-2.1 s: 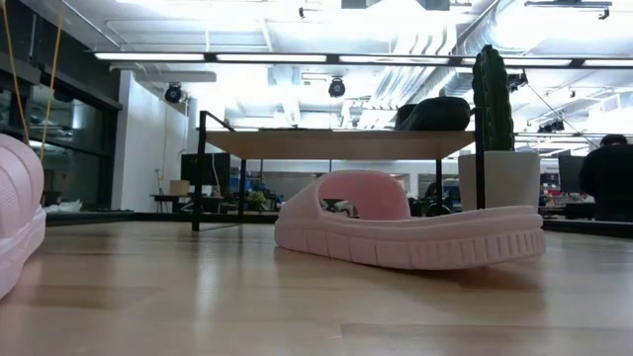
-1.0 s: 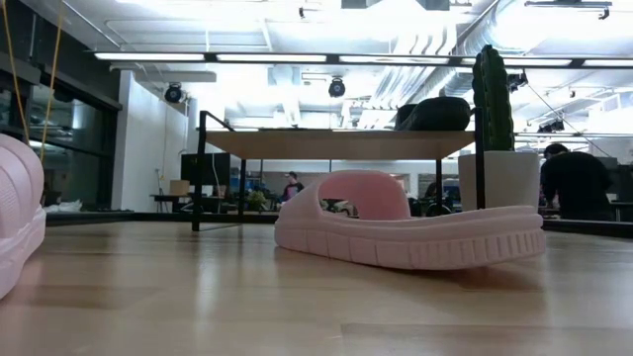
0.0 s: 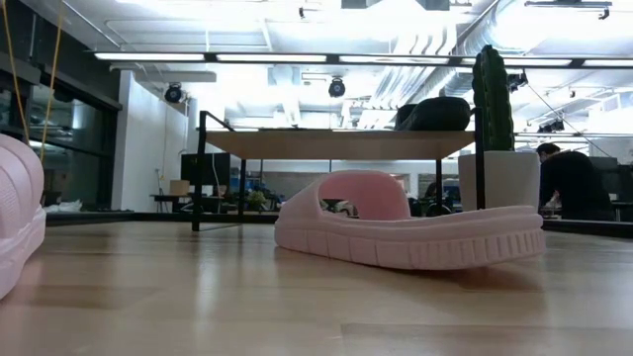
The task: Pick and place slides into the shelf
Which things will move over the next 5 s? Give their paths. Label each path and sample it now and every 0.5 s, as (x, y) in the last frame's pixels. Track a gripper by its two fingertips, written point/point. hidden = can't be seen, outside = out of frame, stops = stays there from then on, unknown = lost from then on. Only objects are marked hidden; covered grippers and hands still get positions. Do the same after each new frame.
black slide sandal: hidden hidden (346, 0) (352, 12) (363, 49) (366, 68) (368, 87) (371, 96) (374, 104) stops
robot's right gripper: outside outside outside (386, 13)/(386, 8) (391, 46)/(392, 42) (392, 70)/(392, 66) (397, 79)/(398, 75) (397, 78)/(398, 74) (393, 101)/(393, 97) (395, 105)/(395, 101) (400, 109)/(400, 103)

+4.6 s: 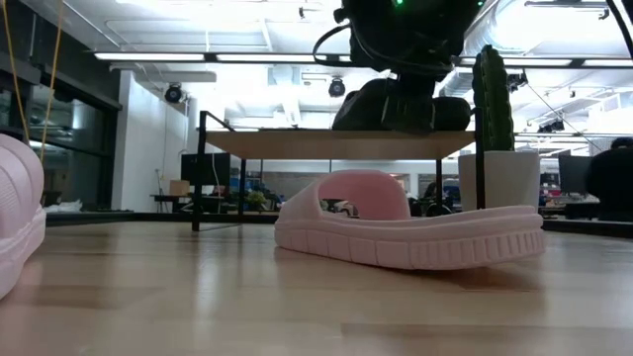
robot's right gripper: (396, 106)/(396, 102) (400, 113)/(402, 102) (402, 117)/(403, 102) (402, 111)/(401, 93) (408, 97)/(408, 76) (412, 91)/(412, 70) (385, 30)/(389, 15) (413, 30)/(414, 22) (387, 45)/(387, 37) (380, 66)/(380, 58) (379, 107)/(378, 97)

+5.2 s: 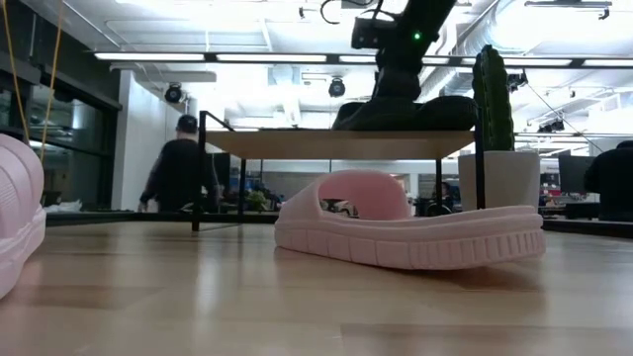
wooden shelf with black metal frame: (339, 162) (342, 163) (345, 163) (347, 163) (347, 163) (349, 163) stops
robot's right gripper: (372, 111)/(372, 101) (369, 105)/(369, 105) (382, 105)/(382, 105) (384, 104)/(384, 104) (384, 109)/(384, 109) (396, 115)/(396, 115) (394, 117)/(394, 116) (391, 119)/(394, 110) (389, 114)/(392, 106) (386, 77)/(388, 71) (382, 47)/(381, 49)

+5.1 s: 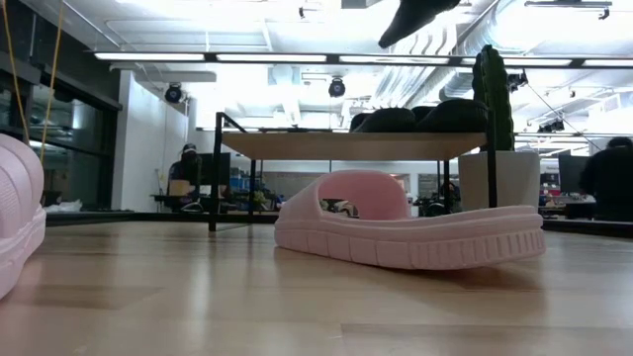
robot's left gripper: outside outside outside outside (159, 25)/outside (85, 37)/outside (13, 83)/outside outside outside outside outside
robot's right gripper: (384, 42)/(381, 45) (382, 11)/(376, 24) (385, 14)/(379, 27) (384, 16)/(379, 28) (391, 24)/(384, 35) (396, 27)/(389, 38) (400, 21)/(392, 32) (405, 12)/(396, 23) (407, 7)/(398, 19) (406, 5)/(397, 18) outside/(392, 12)

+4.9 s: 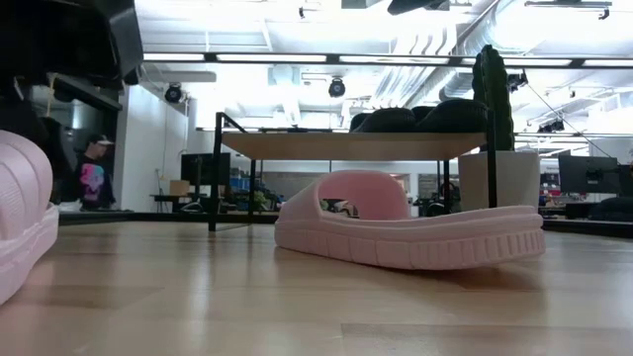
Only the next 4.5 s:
pink slide sandal: (0, 221) (0, 208) (0, 158) (59, 64) (165, 18) hidden hidden hidden hidden (239, 0)
robot's right gripper: outside/(392, 12) outside/(392, 12) (395, 7)/(388, 16) (396, 6)/(390, 7) (414, 13)/(408, 9) outside outside outside outside outside

